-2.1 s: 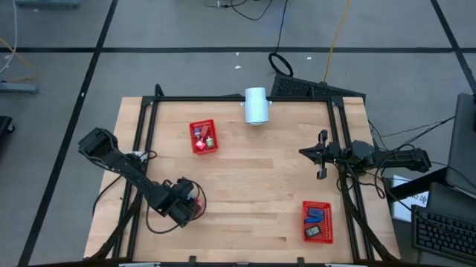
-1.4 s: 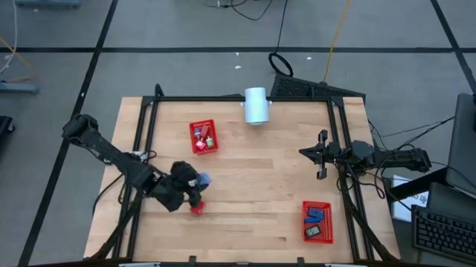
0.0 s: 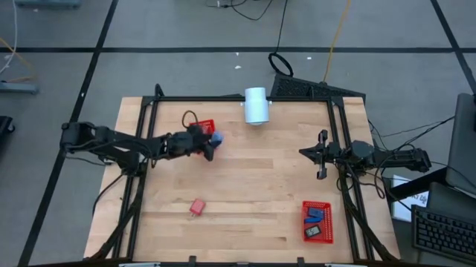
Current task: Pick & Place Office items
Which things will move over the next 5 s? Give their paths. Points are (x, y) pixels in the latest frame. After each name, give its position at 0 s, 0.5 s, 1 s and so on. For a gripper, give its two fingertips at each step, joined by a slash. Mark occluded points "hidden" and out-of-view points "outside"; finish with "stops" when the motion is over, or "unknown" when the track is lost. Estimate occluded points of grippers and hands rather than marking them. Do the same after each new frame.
light blue box: (216, 138) (212, 135) (208, 132) (205, 129) (205, 128) (205, 131) (208, 133) (209, 136) stops
robot's left gripper: (216, 136)/(222, 141) (206, 127)/(213, 130) (201, 127)/(209, 129) (203, 130)/(211, 132) (203, 130)/(211, 132) (203, 132)/(213, 135) (208, 131)/(219, 135) (209, 130)/(220, 135) (211, 130)/(220, 137) (216, 133)/(224, 142) (226, 158)/(225, 171)

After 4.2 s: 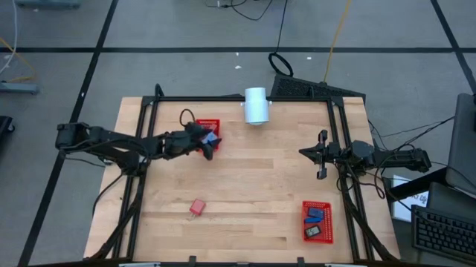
robot's left gripper: (214, 130)/(222, 139) (220, 139)/(225, 149) (224, 180)/(219, 195) (207, 195)/(214, 210) (191, 200)/(202, 210) stops

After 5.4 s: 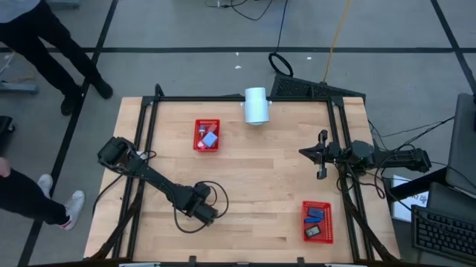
red charger plug: hidden hidden hidden (206, 199) (209, 171) (208, 136) (205, 132) stops
robot's left gripper: (195, 203)/(203, 209) (195, 202)/(204, 209) (197, 199)/(205, 207) (202, 191)/(210, 198) (208, 164)/(215, 172) (204, 132)/(213, 138) (202, 118)/(211, 123) (198, 121)/(206, 124) (199, 122)/(207, 125) (202, 125)/(210, 128) (203, 126)/(212, 130)

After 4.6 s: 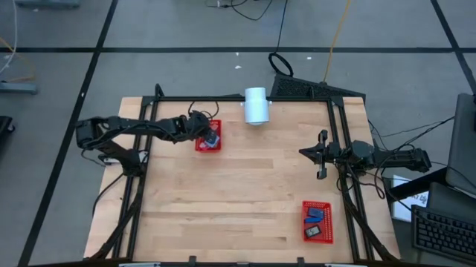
robot's left gripper: (203, 126)/(211, 130) (203, 126)/(211, 130) (203, 126)/(212, 131) (202, 122)/(212, 127) (207, 125)/(214, 132) (200, 131)/(204, 139) (194, 129)/(196, 141) (189, 136)/(188, 150) (173, 137)/(172, 151) (172, 138)/(171, 152) (181, 146)/(179, 160)

